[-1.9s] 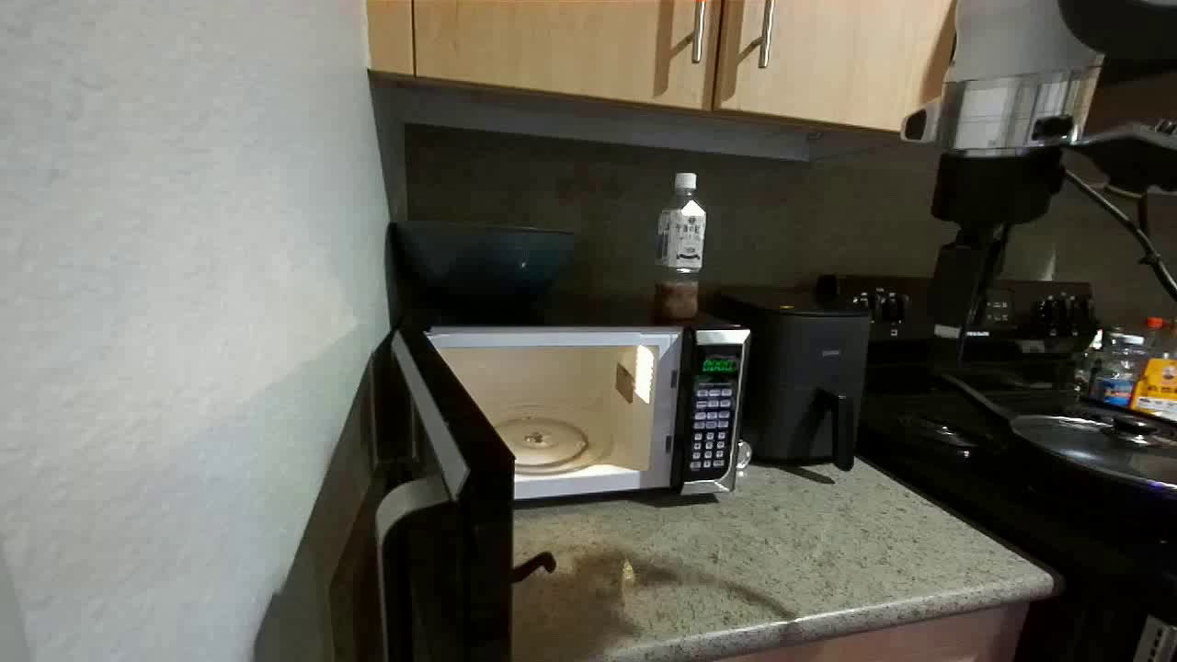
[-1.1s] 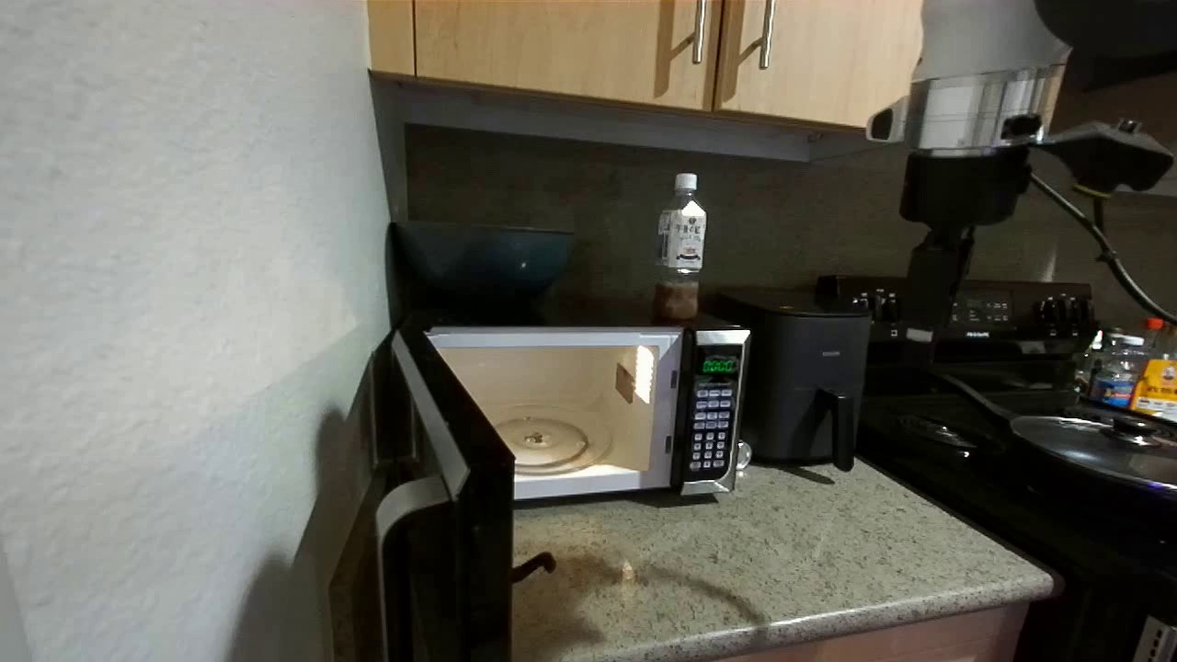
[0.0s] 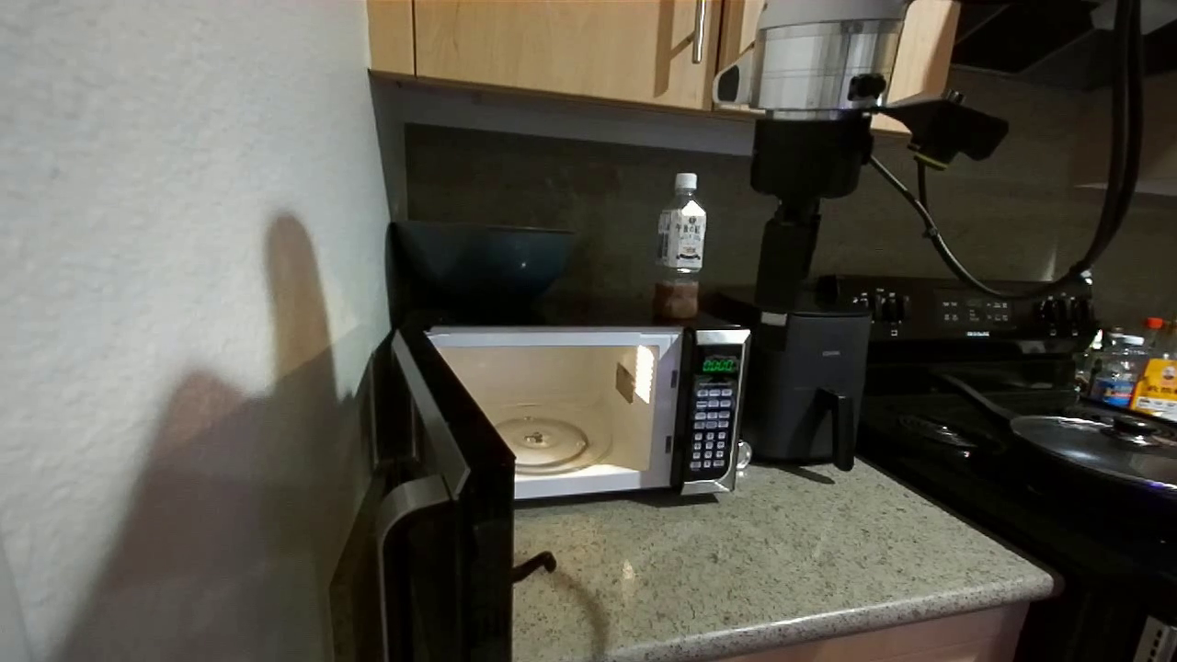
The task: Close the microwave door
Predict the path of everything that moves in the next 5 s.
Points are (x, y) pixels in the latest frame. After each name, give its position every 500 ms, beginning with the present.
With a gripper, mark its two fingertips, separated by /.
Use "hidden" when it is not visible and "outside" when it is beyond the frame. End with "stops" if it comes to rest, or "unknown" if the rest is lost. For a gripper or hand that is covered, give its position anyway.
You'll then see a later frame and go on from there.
black and silver microwave door: (449, 508) (449, 508) (449, 508) (449, 508) (449, 508) (449, 508) (449, 508) (436, 511) (416, 515) (391, 519) (392, 519)
black two-finger gripper: (771, 348)/(793, 316) (659, 326)/(684, 310) (566, 335)/(600, 306) (536, 360)/(570, 320) (495, 391)/(539, 343) (465, 394)/(520, 348) (449, 412)/(510, 369) (428, 430)/(496, 392) (395, 433)/(483, 396) (368, 442)/(463, 418) (374, 433)/(473, 414)

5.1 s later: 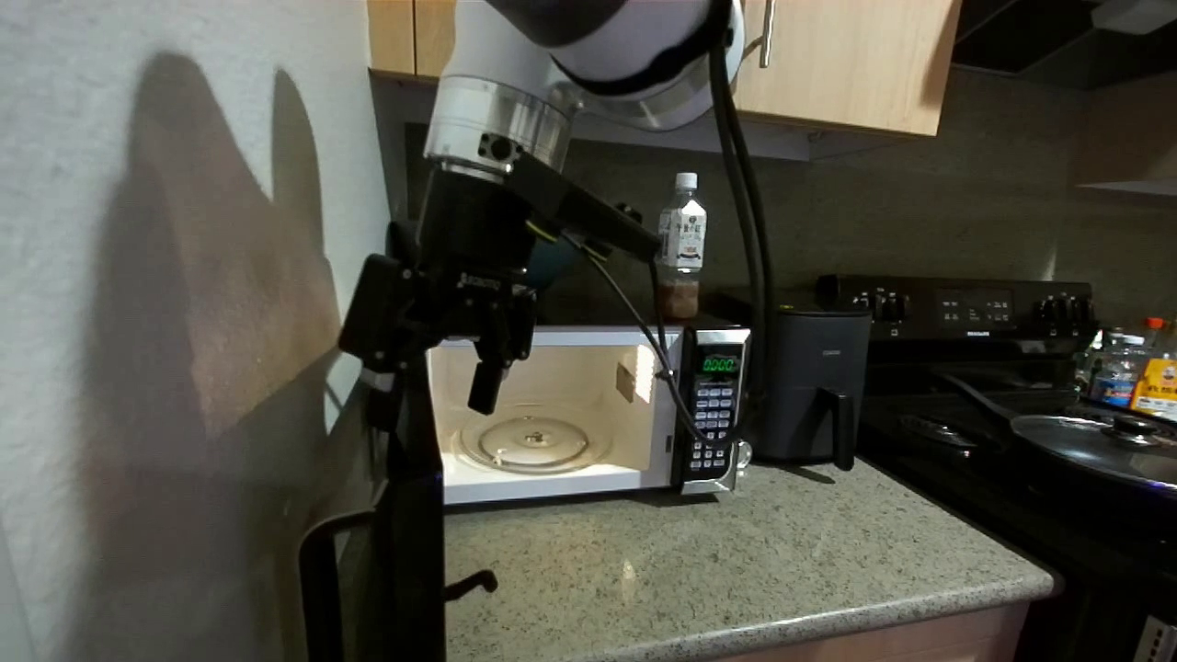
black and silver microwave door: (395, 519) (464, 512) (492, 504) (516, 496) (539, 489) (540, 489) (535, 491) (542, 486) (549, 479) (554, 459) (557, 445)
black two-finger gripper: (381, 428)/(480, 410) (426, 394)/(530, 382) (460, 369)/(558, 350) (495, 345)/(585, 317) (528, 320)/(611, 285) (506, 323)/(598, 282) (449, 362)/(546, 324) (469, 404)/(557, 367) (491, 434)/(570, 401) (521, 396)/(600, 373) (540, 374)/(618, 357)

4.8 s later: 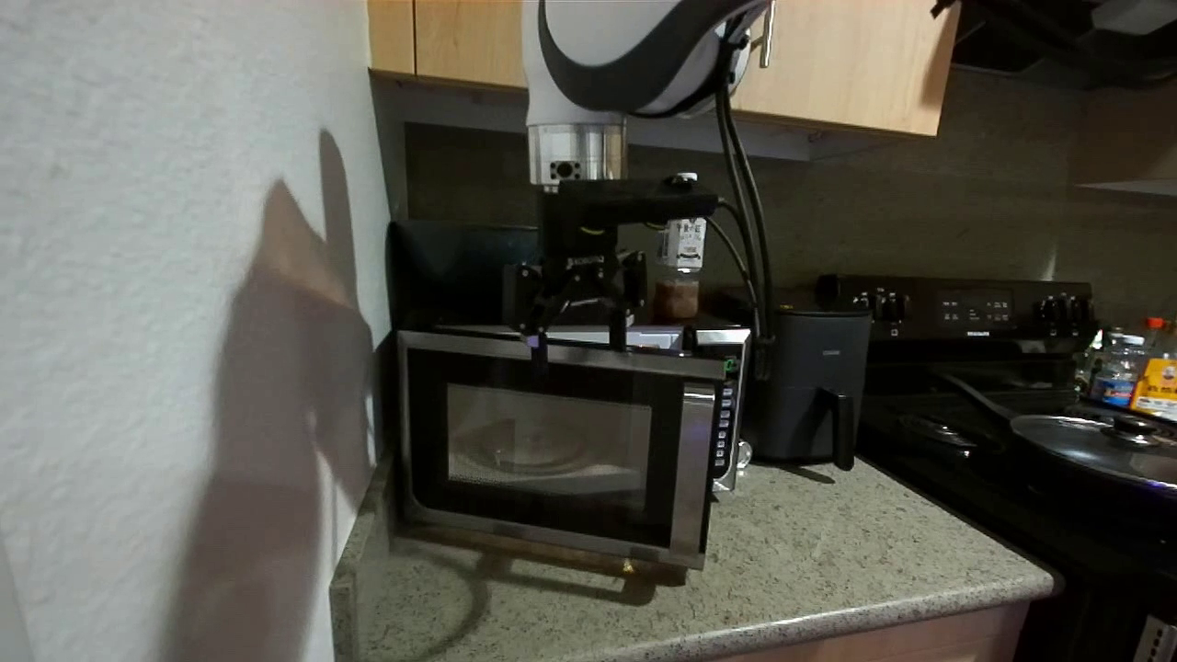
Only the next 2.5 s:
black and silver microwave door: (557, 447) (557, 442) (555, 428) (550, 422) stops
black two-finger gripper: (539, 373)/(618, 357) (541, 375)/(618, 357) (544, 368)/(616, 360) (551, 351)/(621, 350) stops

